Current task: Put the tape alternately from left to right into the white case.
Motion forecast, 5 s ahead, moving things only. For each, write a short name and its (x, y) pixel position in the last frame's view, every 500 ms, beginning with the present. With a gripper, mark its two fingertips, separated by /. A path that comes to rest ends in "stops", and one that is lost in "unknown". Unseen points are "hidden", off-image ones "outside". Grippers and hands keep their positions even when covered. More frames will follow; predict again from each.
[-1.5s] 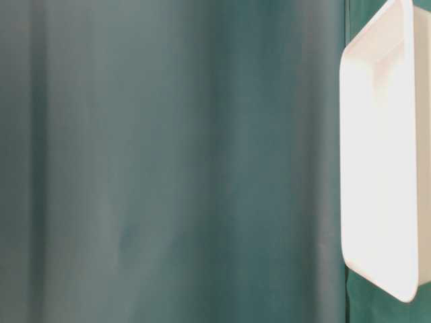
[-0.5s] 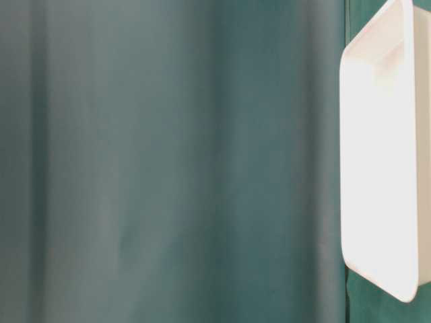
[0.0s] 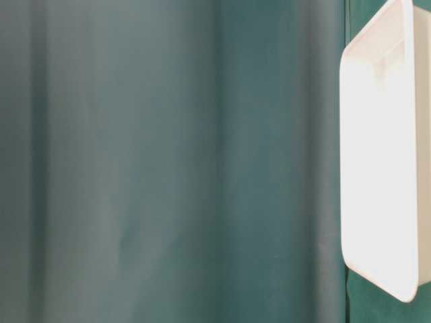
robot's right gripper: outside outside outside/(278, 21) outside/(289, 25) outside/(301, 31) outside/(336, 61) outside/(405, 100) outside outside outside outside

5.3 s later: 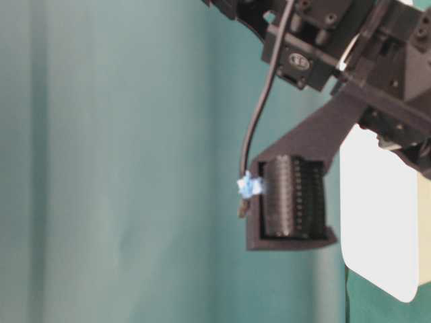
red tape roll: hidden hidden hidden hidden hidden hidden (352, 132) (343, 110) (340, 102) (374, 98) (381, 98)
robot's right gripper: outside outside outside outside (428, 157)/(411, 157) (348, 156)/(338, 153) (322, 142)/(314, 137) (316, 113)/(310, 107) (320, 110)/(313, 104) (328, 116)/(307, 99) (332, 125)/(309, 109)

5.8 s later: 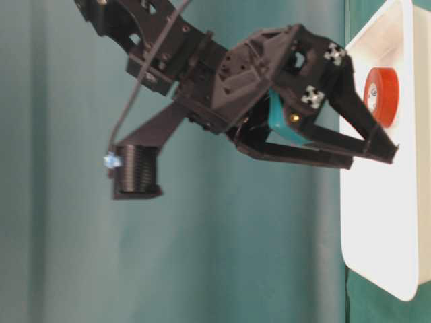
robot's left gripper: outside outside outside outside (304, 317)/outside (337, 274)/(363, 314) (359, 233)/(386, 243) (392, 257)/(404, 218) (428, 237)/outside outside outside
robot's right gripper: (374, 167)/(334, 166) (329, 141)/(303, 147) (264, 63)/(256, 91) (233, 46)/(234, 75) (232, 44)/(234, 73) (233, 43)/(235, 73) (238, 41)/(238, 71) (239, 41)/(239, 71) (253, 33)/(250, 64) (264, 27)/(258, 60) (272, 22)/(265, 56)

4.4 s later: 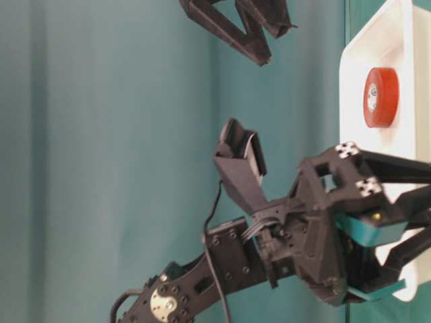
teal tape roll: hidden hidden hidden hidden hidden hidden (396, 182) (369, 202) (363, 215) (378, 222) (403, 227)
robot's left gripper: outside outside outside outside outside (414, 195)/(415, 190) (372, 200)/(372, 197) (331, 212)/(331, 209) (346, 243)/(346, 241) (351, 233)/(351, 230) (355, 251)/(364, 217)
robot's right gripper: (264, 27)/(258, 60) (272, 22)/(265, 56) (273, 21)/(265, 56) (276, 19)/(268, 54) (276, 19)/(268, 54) (274, 20)/(267, 55) stops

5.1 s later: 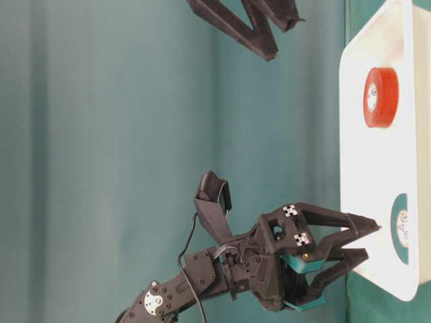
robot's left gripper: (356, 252)/(365, 218) (333, 244)/(338, 212) (324, 240)/(328, 214) (287, 224)/(294, 229) (265, 266)/(279, 307) (273, 272)/(289, 315) (273, 272)/(290, 315) (274, 272)/(290, 315) (274, 272)/(290, 315) (277, 274)/(295, 317) (279, 275)/(297, 318)
robot's right gripper: (272, 20)/(265, 55) (272, 21)/(265, 55) (272, 21)/(265, 55) (272, 20)/(265, 55) (266, 20)/(261, 56) (272, 19)/(266, 56) outside/(293, 37) outside outside outside outside

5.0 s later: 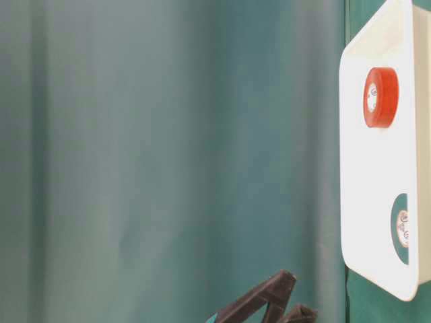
black tape roll: hidden hidden hidden hidden hidden hidden hidden (301, 75) (309, 85) (327, 105) (349, 131)
robot's left gripper: (279, 275)/(297, 318) (280, 275)/(298, 319) (280, 275)/(297, 319) (280, 275)/(297, 318) (280, 275)/(297, 319) (280, 275)/(297, 319) (296, 270)/(319, 312) stops
robot's right gripper: outside outside outside outside outside outside (291, 34)/(290, 46) (282, 81)/(280, 84) (293, 91)/(290, 90) (299, 122)/(296, 118) (332, 141)/(328, 135)

